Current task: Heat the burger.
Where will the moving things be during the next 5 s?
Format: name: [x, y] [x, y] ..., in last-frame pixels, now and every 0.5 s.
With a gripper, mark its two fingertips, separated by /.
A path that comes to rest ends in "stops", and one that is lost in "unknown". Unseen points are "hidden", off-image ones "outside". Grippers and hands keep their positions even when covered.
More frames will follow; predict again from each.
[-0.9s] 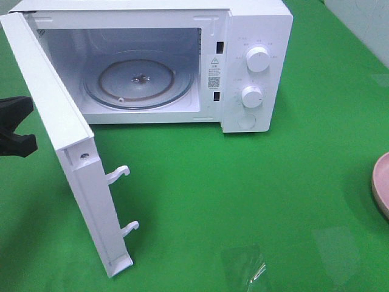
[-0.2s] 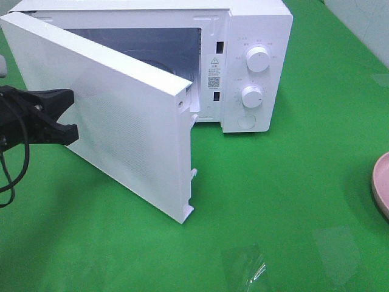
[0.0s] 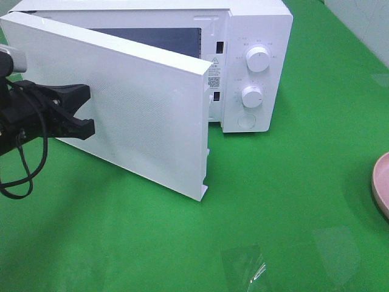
white microwave door: [111, 105] [120, 89] [124, 78] stops
black gripper: [89, 92]/[94, 127] [124, 82]/[132, 113] [157, 74]/[168, 100] [185, 74]/[197, 100] [195, 98]/[203, 121] [192, 139]/[194, 156] [147, 170]/[145, 191] [108, 172]/[105, 198] outside outside outside

